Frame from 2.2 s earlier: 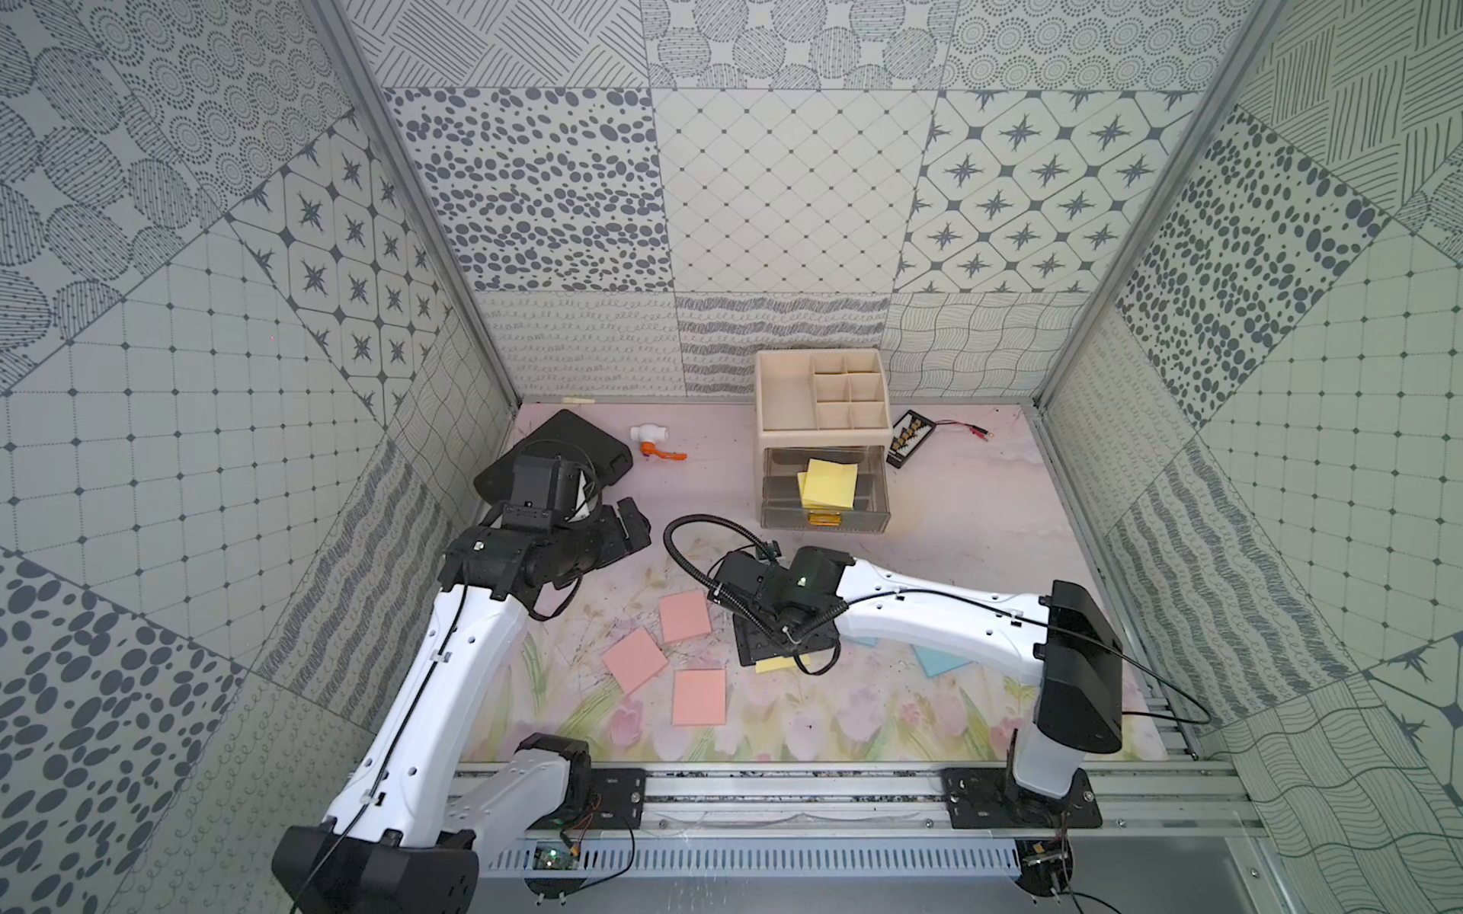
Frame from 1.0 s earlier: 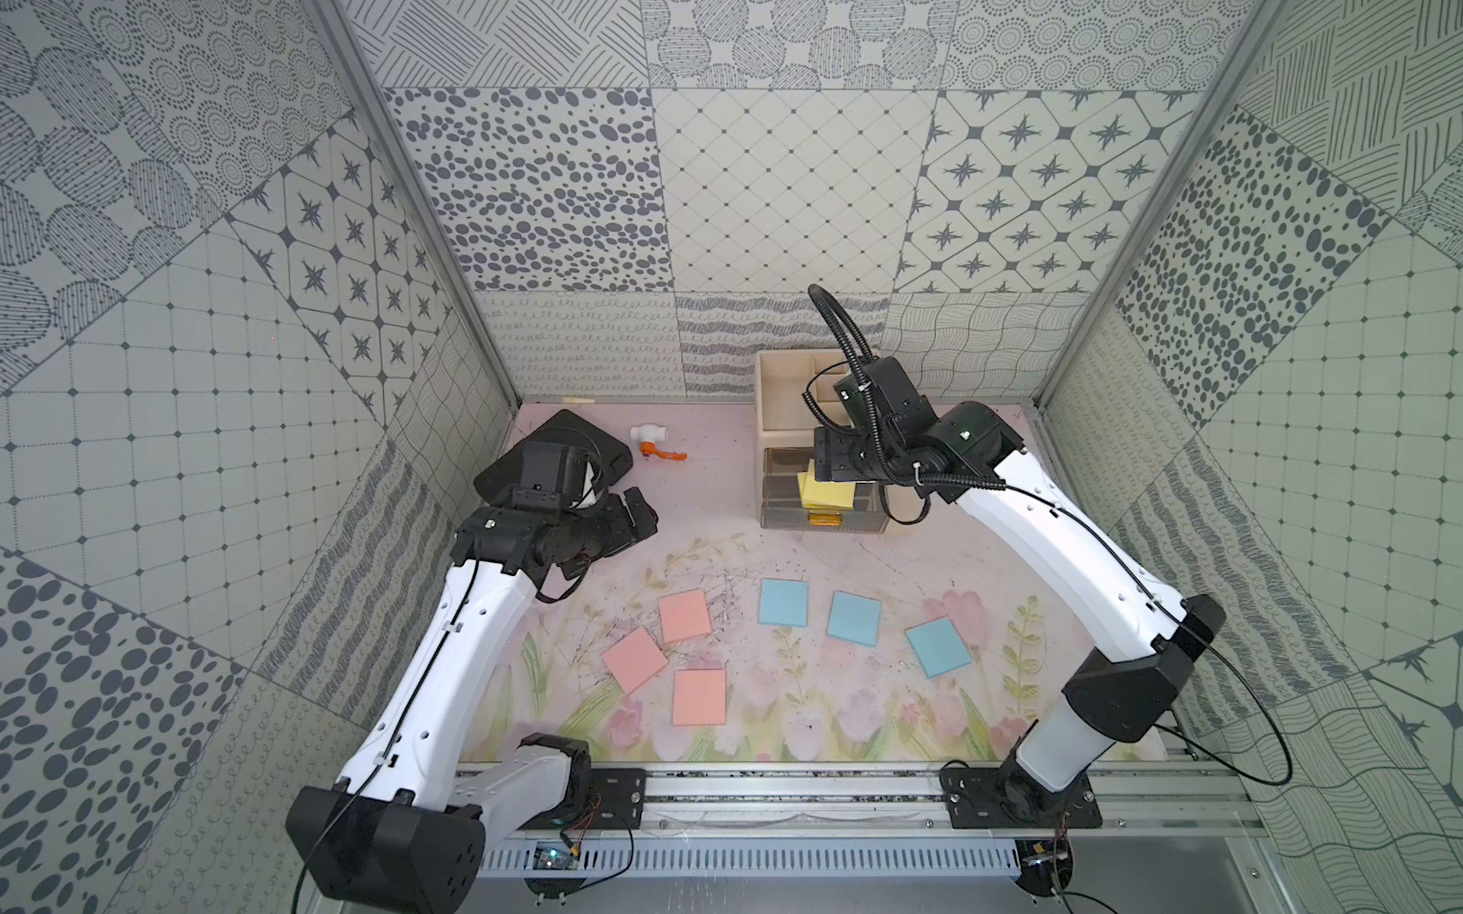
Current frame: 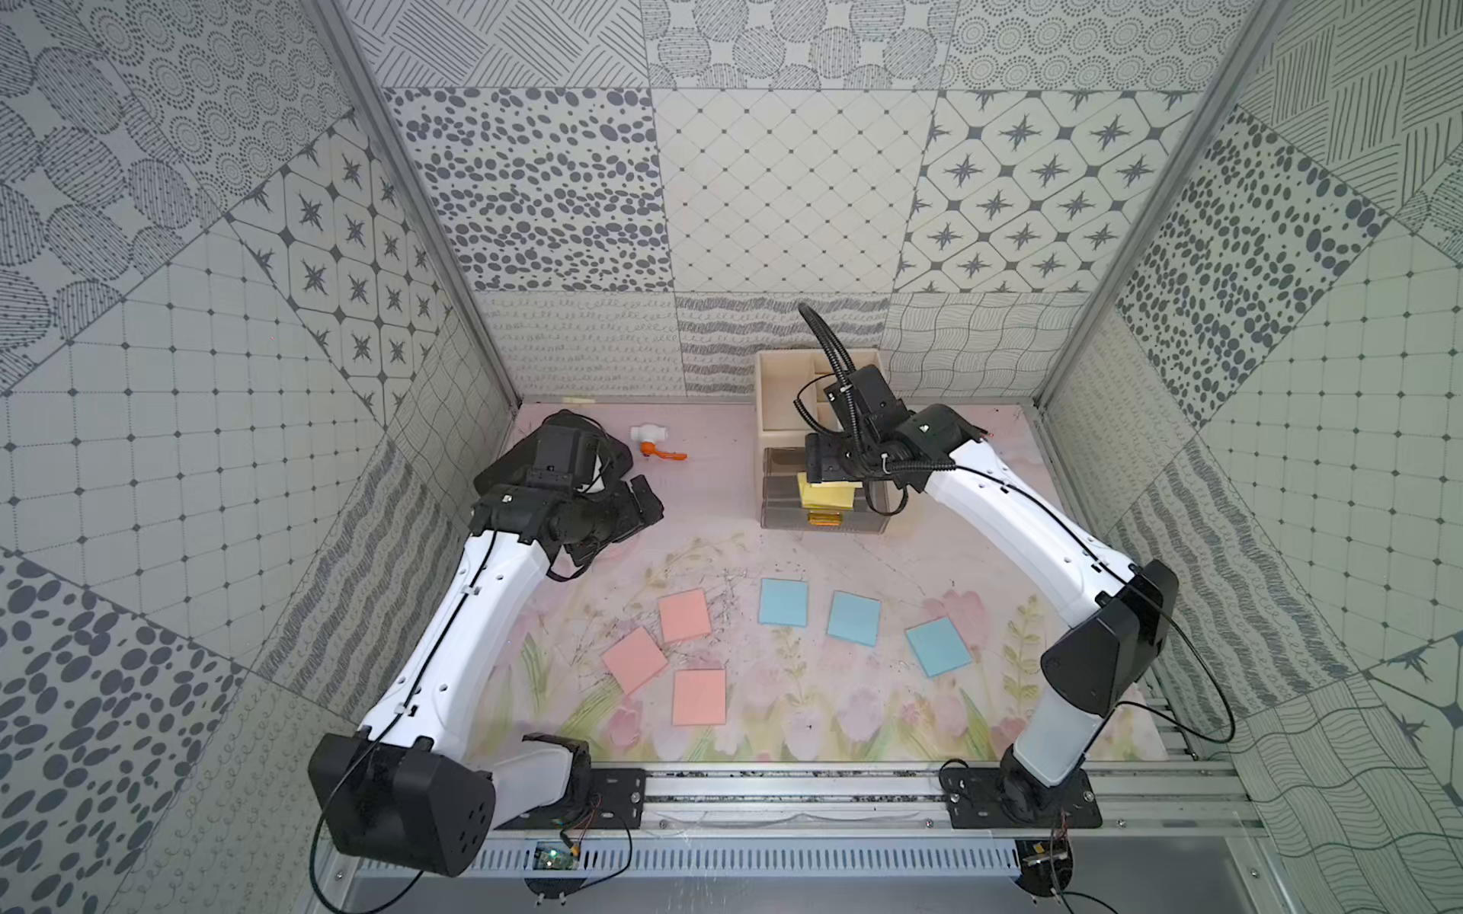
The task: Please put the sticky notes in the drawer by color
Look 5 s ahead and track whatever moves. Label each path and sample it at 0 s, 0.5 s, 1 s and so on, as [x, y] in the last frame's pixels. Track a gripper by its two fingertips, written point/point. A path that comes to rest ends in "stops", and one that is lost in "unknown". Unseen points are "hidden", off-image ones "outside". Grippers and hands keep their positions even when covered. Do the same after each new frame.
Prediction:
yellow sticky note pad: [825, 491] [827, 489] [826, 485] [824, 480] [820, 473] [815, 466] [811, 456] hidden hidden hidden hidden
gray translucent drawer with orange handle: [823, 489] [823, 489] [823, 489] [821, 486] [815, 479] [809, 471] [807, 460] [807, 449] stops
robot's left gripper: [608, 537]/[659, 507] [618, 530]/[667, 501] [689, 431]/[729, 419] [738, 398]/[771, 393] [740, 406]/[769, 405] [753, 401]/[758, 401] [751, 403]/[756, 403] [751, 405]/[757, 405] [749, 409]/[755, 409] [751, 416]/[760, 415] [747, 429]/[762, 428]
robot's right gripper: [810, 460]/[860, 459] [812, 462]/[866, 460] [876, 491]/[877, 491] [834, 525]/[835, 525] [820, 517]/[821, 517] [821, 513]/[822, 513] [821, 493]/[822, 493] [815, 465]/[816, 465] [805, 461]/[823, 458] [815, 465]/[841, 467] [820, 496]/[832, 507]

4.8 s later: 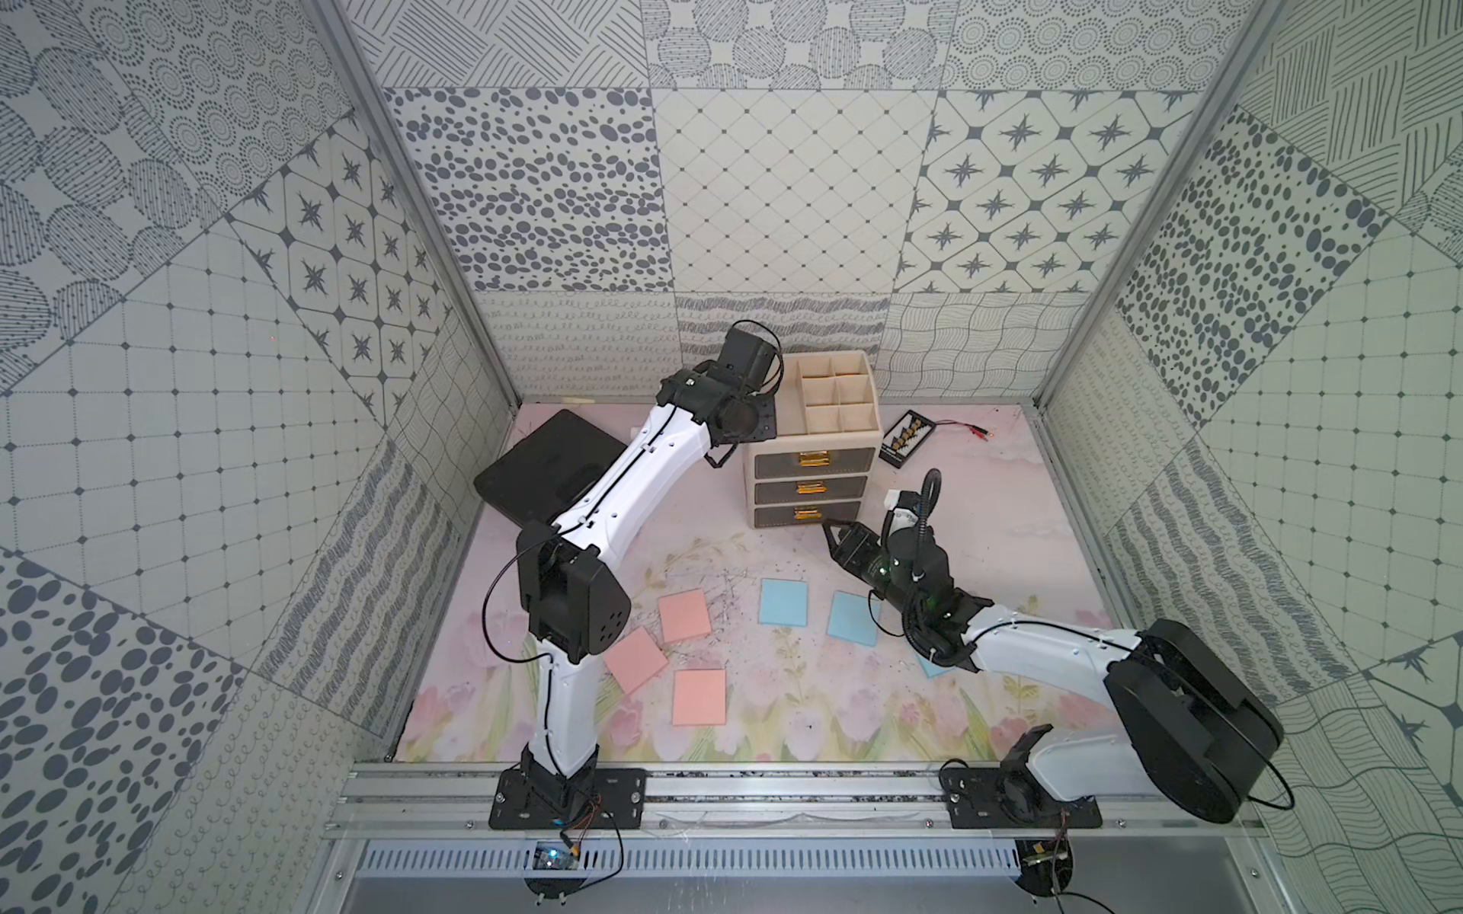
robot's right gripper: [823, 522]/[838, 532] [815, 485]/[822, 497] [811, 484]/[813, 494] stops

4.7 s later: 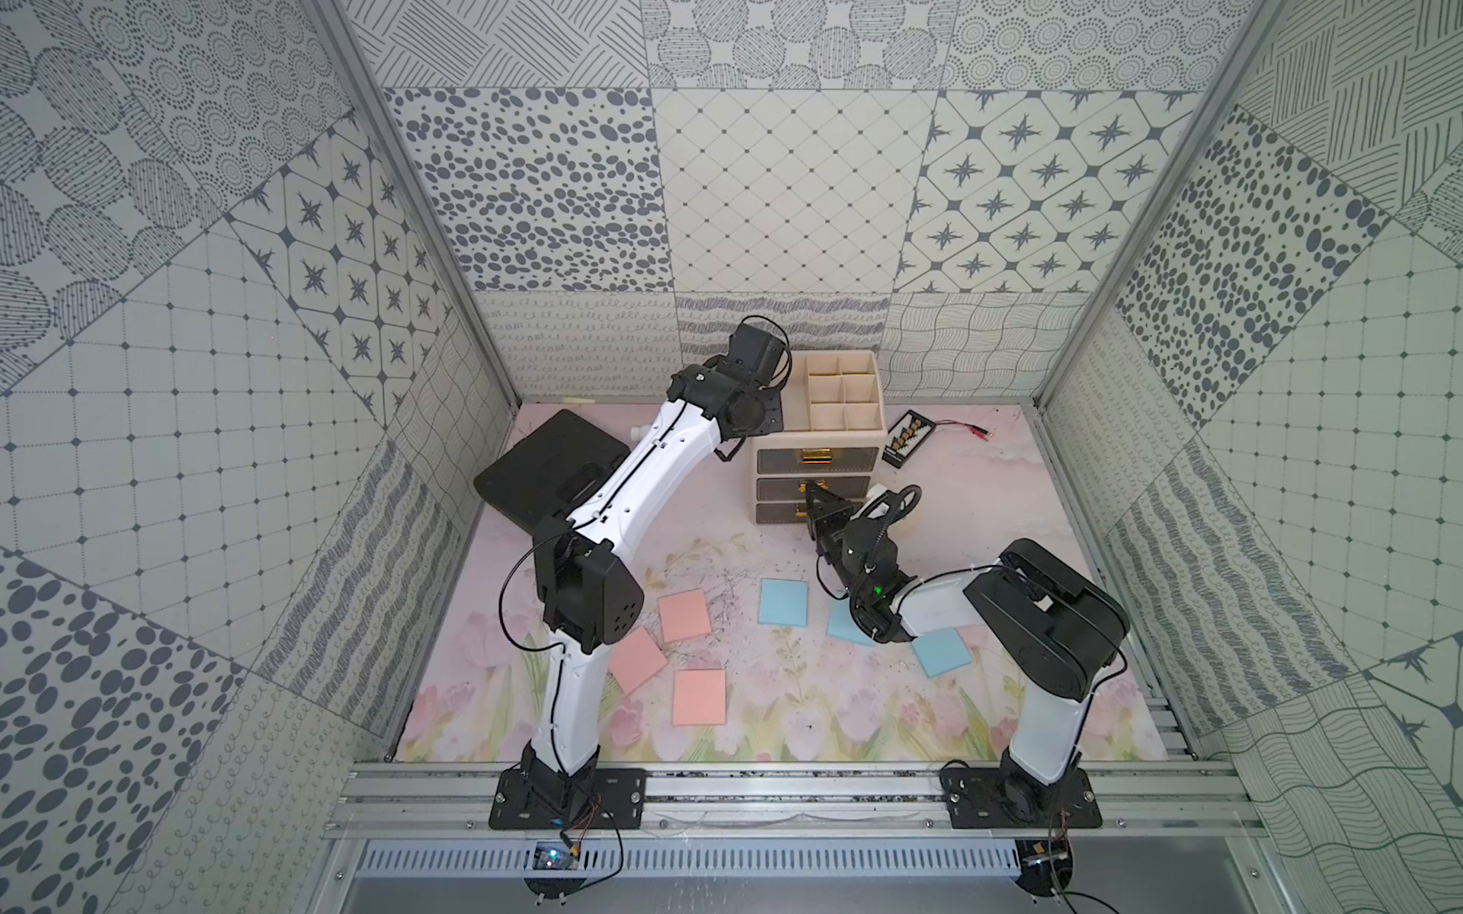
robot's right gripper: [806, 486]/[806, 490] [805, 487]/[805, 492] [807, 493]/[808, 498] [805, 492]/[806, 497] [804, 495]/[805, 500] [803, 496]/[804, 501] [803, 496]/[804, 501] [802, 493]/[803, 499] [802, 495]/[804, 501] [744, 495]/[744, 496] [833, 518]/[835, 538]

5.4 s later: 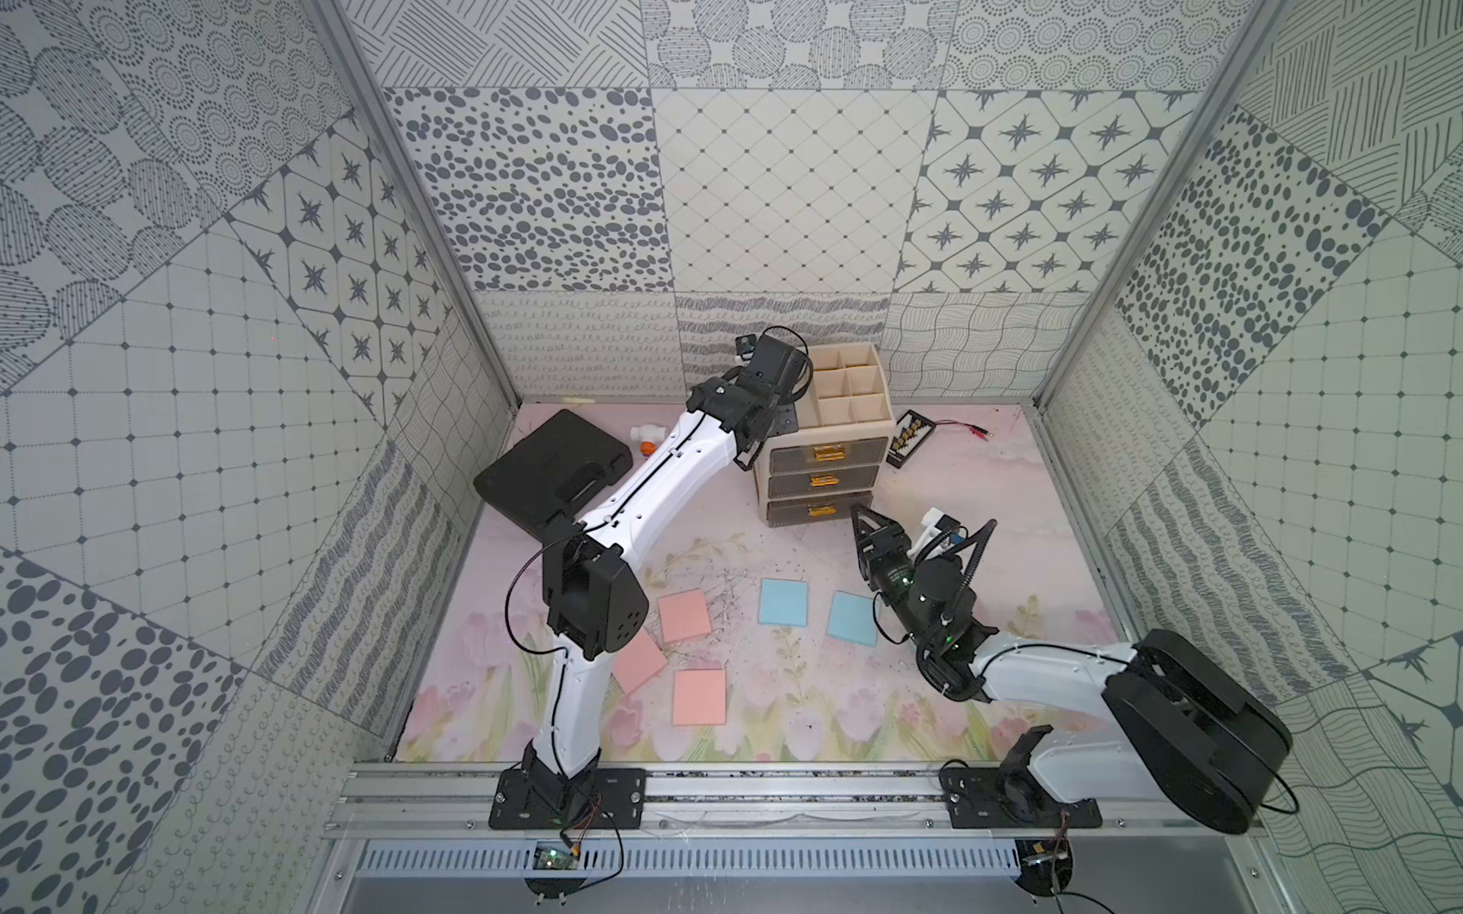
robot's right gripper: [852, 507]/[854, 524] [821, 482]/[821, 493] [823, 474]/[821, 485] stops

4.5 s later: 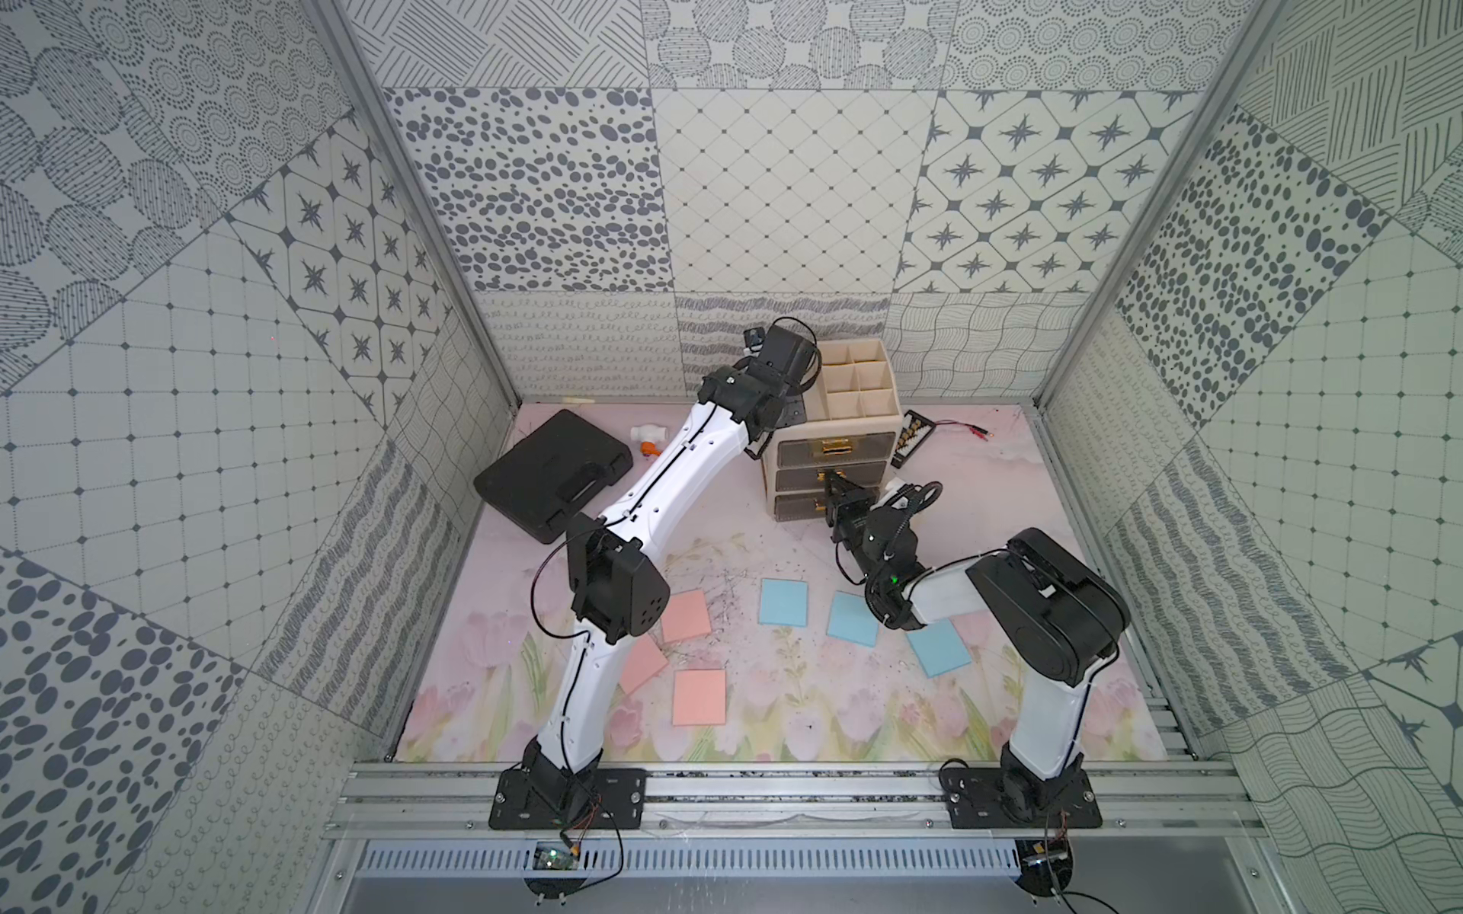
robot's left gripper: [771, 413]/[777, 412] [775, 416]/[781, 415] [774, 416]/[780, 415] [772, 417]/[779, 416] [773, 420]/[779, 420] [775, 422]/[781, 422] [776, 425]/[782, 425] [788, 412]/[793, 411] [788, 410]/[794, 409] [752, 417]/[802, 401] [735, 437]/[762, 429]
robot's right gripper: [825, 473]/[825, 478] [828, 478]/[827, 483] [827, 478]/[827, 483] [825, 481]/[825, 486] [824, 488]/[824, 493] [824, 484]/[824, 489] [830, 493]/[830, 498] [776, 467]/[776, 468] [889, 483]/[884, 508] [938, 464]/[949, 493] [941, 428]/[945, 439]

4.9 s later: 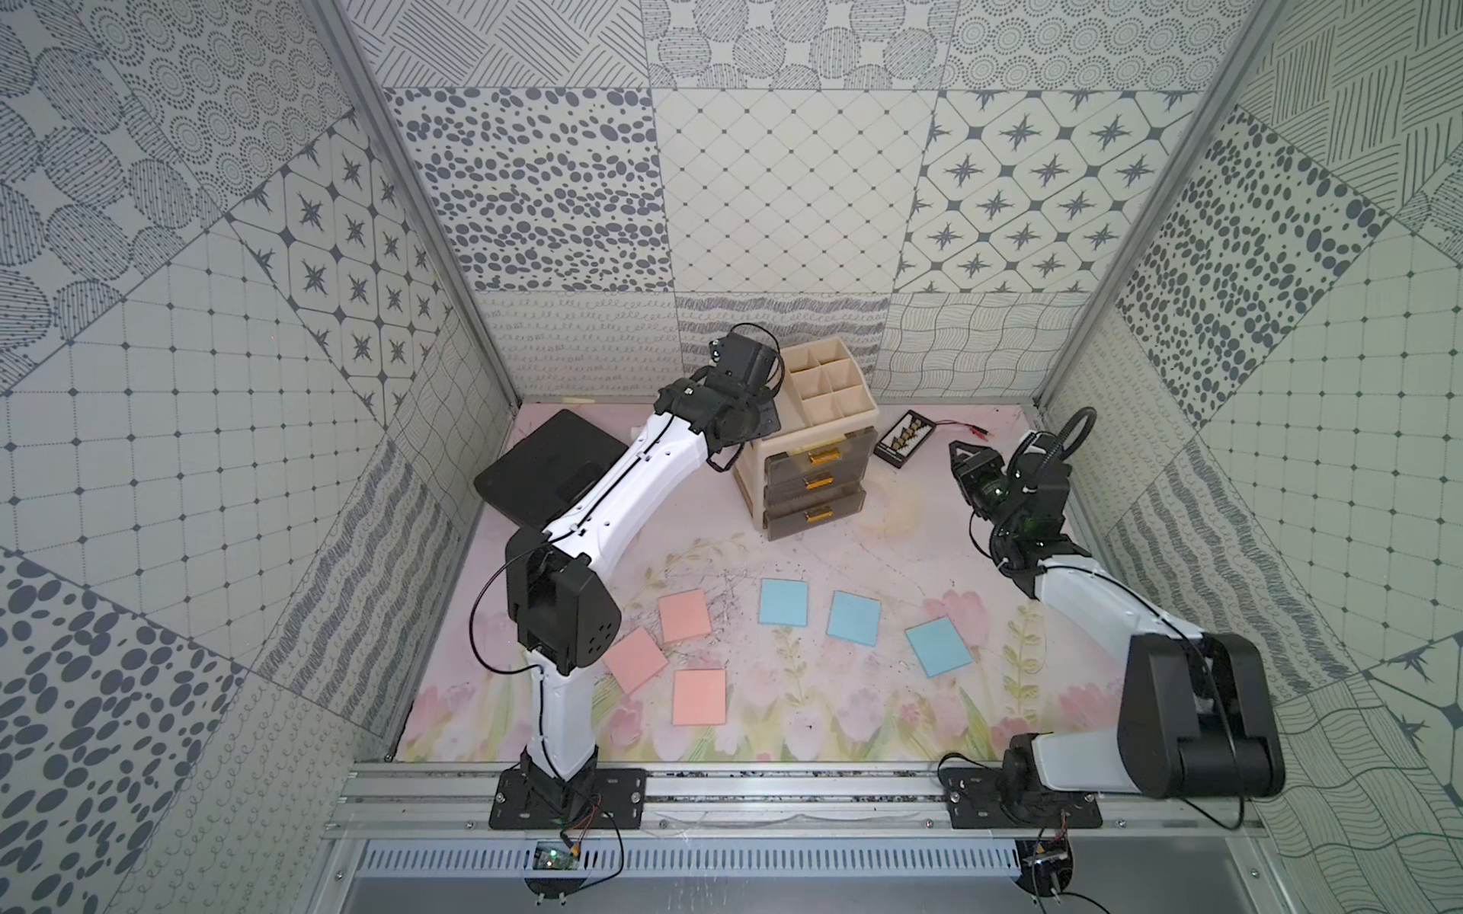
gray translucent drawer with orange handle: [816, 446] [802, 448] [789, 450] [775, 452] [775, 452] [766, 450] [770, 468] [761, 482] stops
beige drawer cabinet: [805, 436] [791, 439] [777, 441] [764, 443] [764, 443] [766, 441] [773, 455] [773, 468] stops
robot's left gripper: [746, 422]/[759, 418] [703, 438]/[749, 412] [675, 445]/[709, 409] [680, 418]/[699, 379] [673, 429]/[680, 416] [699, 419]/[706, 408] [697, 424]/[716, 400] [666, 474]/[691, 448] [681, 532]/[703, 512] [698, 576]/[714, 556] [718, 549]/[730, 527]
robot's right gripper: [951, 443]/[956, 456] [880, 411]/[883, 418] [857, 406]/[859, 413] [841, 402]/[843, 409] [822, 412]/[824, 418] [822, 438]/[825, 444] [839, 436]/[846, 446] [845, 395]/[860, 410] [839, 436]/[858, 453] [826, 445]/[845, 459] [838, 454]/[844, 458]

